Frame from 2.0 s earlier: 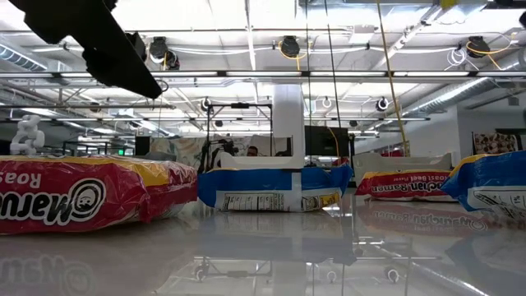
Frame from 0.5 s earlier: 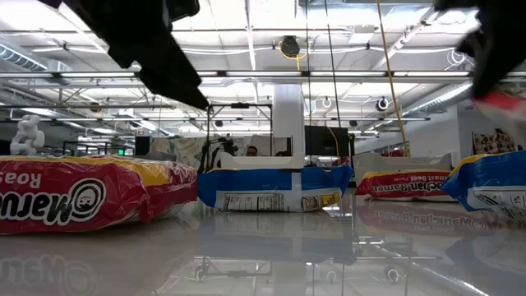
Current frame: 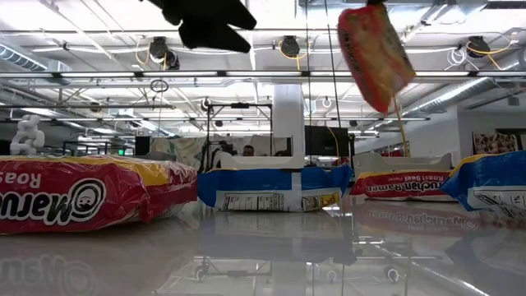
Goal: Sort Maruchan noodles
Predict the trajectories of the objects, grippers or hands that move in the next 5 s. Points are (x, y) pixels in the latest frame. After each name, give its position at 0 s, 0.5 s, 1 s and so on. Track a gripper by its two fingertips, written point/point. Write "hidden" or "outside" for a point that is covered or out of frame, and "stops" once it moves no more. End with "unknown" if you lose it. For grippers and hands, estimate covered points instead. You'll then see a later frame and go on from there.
orange chicken ramen packet: (374, 57) (329, 52) (313, 69) (302, 90) (298, 89) (295, 86) (299, 71) (304, 47) (308, 44) (310, 43) (312, 39)
robot's left gripper: (251, 49)/(256, 27) (252, 25)/(268, 12) (270, 28)/(295, 13) (270, 68)/(301, 63) (272, 93)/(298, 87) (278, 92)/(289, 91) (281, 75)/(288, 73) (290, 48)/(294, 40) (290, 52)/(294, 44) (292, 49)/(294, 40) (293, 48)/(295, 39)
robot's right gripper: (368, 1)/(368, 1) (329, 3)/(329, 3) (313, 21)/(313, 21) (300, 40)/(300, 40) (296, 36)/(296, 36) (288, 36)/(288, 36) (316, 17)/(317, 18) outside/(339, 5) (326, 20)/(321, 43) (338, 20)/(333, 43) (344, 7)/(331, 41)

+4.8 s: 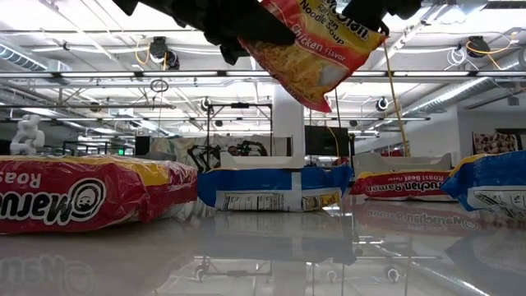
orange chicken ramen packet: (311, 44) (315, 31) (315, 36) (315, 53) (316, 73) (320, 91) (340, 95) (363, 115) (374, 136) (376, 150) (377, 150)
robot's left gripper: (292, 49)/(294, 40) (297, 39)/(300, 28) (295, 43)/(298, 32) (295, 45)/(299, 32) (274, 49)/(292, 26) (224, 41)/(241, 22) (216, 48)/(232, 33) (217, 47)/(233, 30) (222, 38)/(237, 18) (210, 22)/outside (207, 23)/outside
robot's right gripper: (345, 12)/(332, 44) (322, 27)/(315, 53) (326, 23)/(321, 38) (325, 28)/(323, 36) (319, 45)/(319, 50) (327, 85)/(330, 86) (341, 84)/(346, 84) (374, 108)/(380, 108) (373, 134)/(381, 134) (379, 147)/(389, 145) (381, 138)/(392, 137)

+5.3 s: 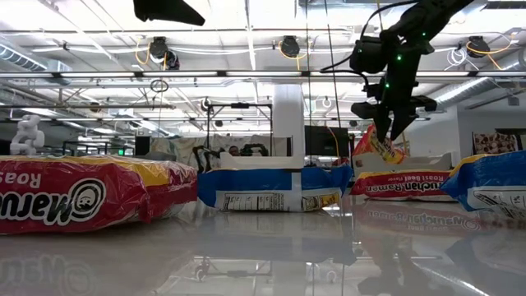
orange chicken ramen packet: (377, 150) (378, 155) (377, 154) (372, 150) (368, 146) (367, 141) (372, 131) (388, 135) (381, 137) (375, 138) (378, 145)
gray plastic bin: (402, 171) (402, 171) (402, 171) (397, 171) (393, 171) stops
robot's left gripper: (206, 23)/outside (206, 22)/outside (205, 22)/outside (206, 22)/outside (206, 22)/outside (204, 24)/outside (202, 28)/(212, 2) (207, 28)/(220, 4) (217, 20)/outside (221, 18)/outside (221, 18)/outside
robot's right gripper: (381, 138)/(391, 137) (383, 153)/(394, 150) (378, 153)/(392, 151) (366, 146)/(377, 146) (364, 146)/(371, 146) (361, 131)/(369, 131) (370, 114)/(379, 115) (386, 112)/(395, 113) (380, 117)/(389, 119) (371, 125)/(380, 126) (372, 137)/(381, 138)

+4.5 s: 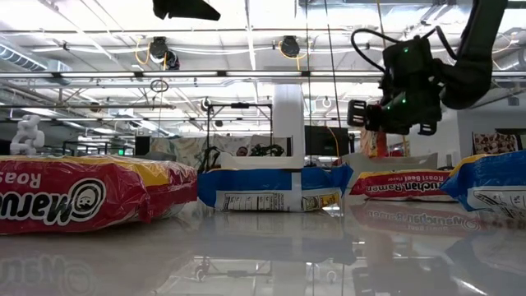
orange chicken ramen packet: (375, 138) (378, 145) (382, 152) (385, 159) (387, 160) (387, 160) (387, 160) (389, 160) (396, 160) stops
gray plastic bin: (390, 171) (390, 171) (390, 171) (390, 171) (390, 171) (390, 171) (390, 171) (390, 171) (398, 171) stops
robot's left gripper: (221, 18)/outside (221, 18)/outside (219, 20)/outside (216, 26)/(228, 3) (216, 26)/(228, 3) (216, 26)/(228, 3) (216, 27)/(227, 4) (216, 28)/(227, 5) (213, 31)/(224, 10) (212, 32)/(223, 10) (216, 24)/outside
robot's right gripper: (371, 125)/(380, 126) (372, 137)/(381, 138) (366, 135)/(381, 137) (349, 123)/(364, 126) (339, 125)/(352, 127) (332, 136)/(338, 137) (341, 145)/(341, 145) (348, 152)/(348, 152) (357, 155)/(357, 155) (352, 151)/(352, 151) (331, 122)/(332, 122)

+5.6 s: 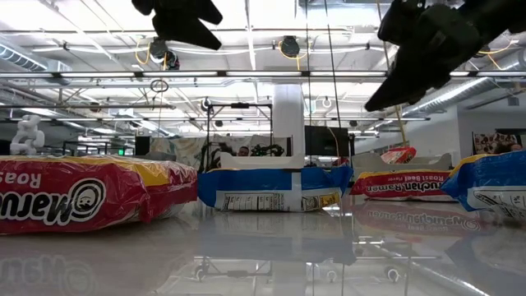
dark red roast beef ramen packet: (405, 186) (405, 186) (405, 186) (404, 186) (400, 185) (396, 186) (394, 187) (393, 186) (381, 161) (364, 127) (332, 95)
robot's left gripper: (222, 47)/(223, 23) (222, 45)/(215, 23) (220, 41)/(211, 17) (218, 39)/(209, 13) (219, 38)/(209, 13) (219, 38)/(209, 13) (219, 38)/(209, 13) (219, 38)/(209, 13) (221, 41)/(214, 17) (229, 48)/(236, 27) (254, 43)/(261, 19)
robot's right gripper: (368, 105)/(368, 105) (404, 109)/(404, 109) (446, 140)/(446, 140) (467, 179)/(474, 181) (428, 165)/(437, 169) (444, 191)/(454, 196) (430, 184)/(435, 197) (424, 169)/(425, 176) (404, 132)/(404, 132) (382, 77)/(382, 77) (356, 39)/(356, 39)

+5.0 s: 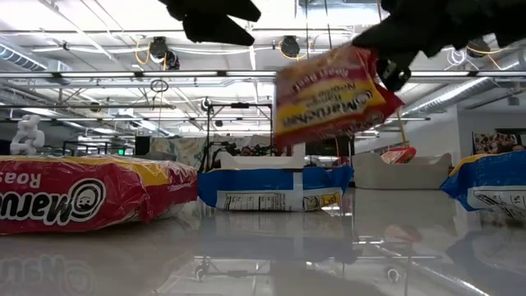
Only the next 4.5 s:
dark red roast beef ramen packet: (332, 95) (300, 72) (271, 50) (264, 45) (264, 42) (267, 38) (270, 18) (271, 2) hidden hidden
robot's left gripper: (254, 43)/(261, 19) (256, 24)/outside (250, 26)/outside (242, 40)/outside (245, 59)/(241, 33) (247, 49)/(246, 29) (268, 5)/outside outside outside outside
robot's right gripper: (356, 39)/(356, 39) outside outside outside outside outside outside outside outside outside

